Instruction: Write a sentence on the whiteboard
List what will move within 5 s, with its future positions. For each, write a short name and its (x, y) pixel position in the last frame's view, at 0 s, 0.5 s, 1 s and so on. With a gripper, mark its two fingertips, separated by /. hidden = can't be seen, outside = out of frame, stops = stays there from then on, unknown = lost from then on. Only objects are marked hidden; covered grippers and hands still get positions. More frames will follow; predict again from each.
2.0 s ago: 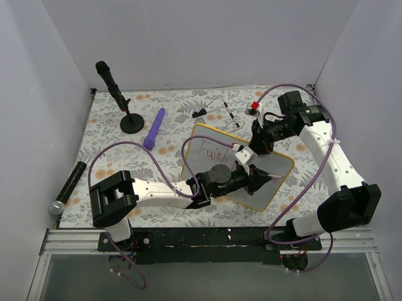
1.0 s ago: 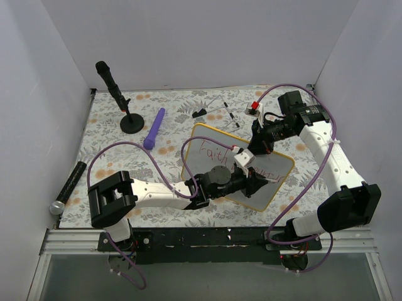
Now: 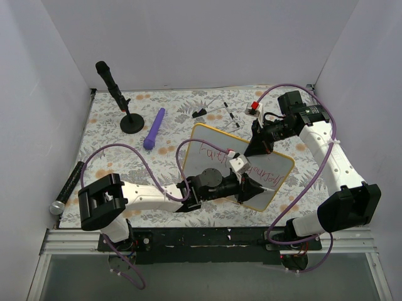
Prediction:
white marker pen: (261, 188) (265, 184) (269, 181) (268, 180) (267, 179) (266, 179) (264, 179) (258, 180) (236, 178) (203, 172) (189, 174)
robot's left gripper: (262, 187)/(263, 188) (270, 181)/(271, 182) (270, 180)/(271, 181) (268, 179)/(269, 180) (268, 177)/(269, 179) (267, 178)/(268, 179) (264, 178)/(265, 179) (263, 179)/(264, 180) (238, 179)/(239, 181) (193, 168)/(195, 169) (189, 173)/(190, 174)

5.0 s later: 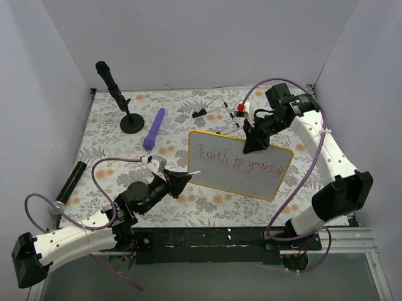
white marker pen: (188, 174) (187, 176) (186, 177) (185, 174) (185, 171) (186, 167) (188, 166) (189, 166) (186, 164) (184, 162) (188, 164)
robot's left gripper: (189, 173)/(190, 174) (187, 173)/(188, 174) (187, 177)/(188, 177) (187, 173)/(189, 173) (191, 170)/(192, 171) (186, 166)/(187, 167) (187, 165)/(188, 166) (188, 165)/(189, 166) (185, 163)/(186, 164) (183, 161)/(184, 163) (187, 164)/(188, 165)

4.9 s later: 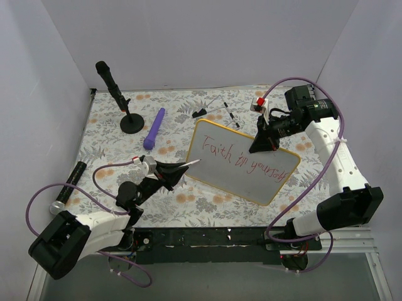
robot's left gripper: (187, 164)/(188, 165) (187, 165)/(188, 166) (187, 165)/(188, 166) (187, 166)/(188, 167) (188, 168)/(189, 169) (189, 169)/(190, 170) (190, 167)/(191, 168) (192, 164)/(193, 166) (191, 170)/(192, 171) (192, 168)/(193, 169) (197, 164)/(198, 165)

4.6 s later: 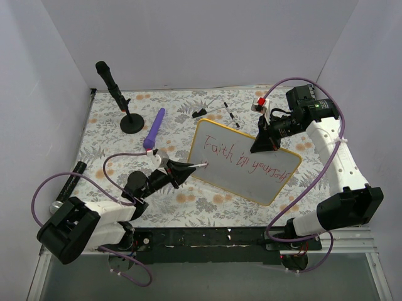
white marker pen: (195, 166) (193, 169) (192, 172) (194, 175) (196, 174) (198, 172) (200, 168) (198, 166) (198, 169) stops
robot's left gripper: (194, 166)/(195, 167) (195, 165)/(196, 166) (192, 172)/(193, 173) (194, 176)/(195, 177) (195, 176)/(195, 177) (198, 171)/(199, 172) (200, 167)/(201, 168) (198, 166)/(199, 167) (198, 169)/(199, 170) stops

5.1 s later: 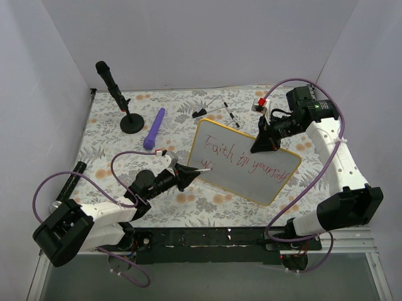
white marker pen: (199, 171) (199, 171) (201, 171) (202, 169) (201, 172) (202, 171) (204, 168) (205, 169) (203, 173) (205, 172) (209, 171)
robot's left gripper: (198, 170)/(199, 171) (199, 171)/(200, 172) (201, 171)/(202, 172) (202, 168)/(203, 170) (201, 172)/(202, 173) (201, 170)/(202, 171) (204, 166)/(204, 167) (204, 168)/(205, 170) (203, 173)/(204, 174) (206, 171)/(206, 173) (210, 171)/(211, 172)

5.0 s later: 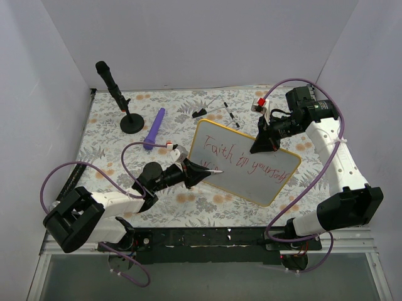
yellow-framed whiteboard: (241, 162) (241, 162) (241, 161) (241, 161) (241, 161) (241, 161) (241, 162) (241, 162) (241, 162) (242, 159) (244, 155)
white marker pen: (210, 171) (209, 169) (207, 167) (207, 170) (207, 173) (205, 174) (203, 173) (198, 170) (197, 171) (196, 170) (192, 168)
robot's left gripper: (210, 171)/(211, 172) (209, 169)/(209, 170) (207, 166)/(208, 167) (206, 169)/(207, 170) (208, 173)/(209, 174) (205, 173)/(205, 174) (203, 173)/(203, 174) (196, 169)/(197, 170) (196, 170)/(197, 171) (196, 169)/(197, 171) (190, 168)/(191, 169)
robot's right gripper: (250, 150)/(250, 149) (250, 149)/(250, 149) (250, 149)/(250, 149) (250, 149)/(250, 149) (250, 149)/(250, 149) (250, 149)/(250, 149) (250, 149)/(250, 149) (250, 149)/(250, 149) (251, 149)/(251, 149) (251, 149)/(251, 149) (256, 134)/(256, 134)

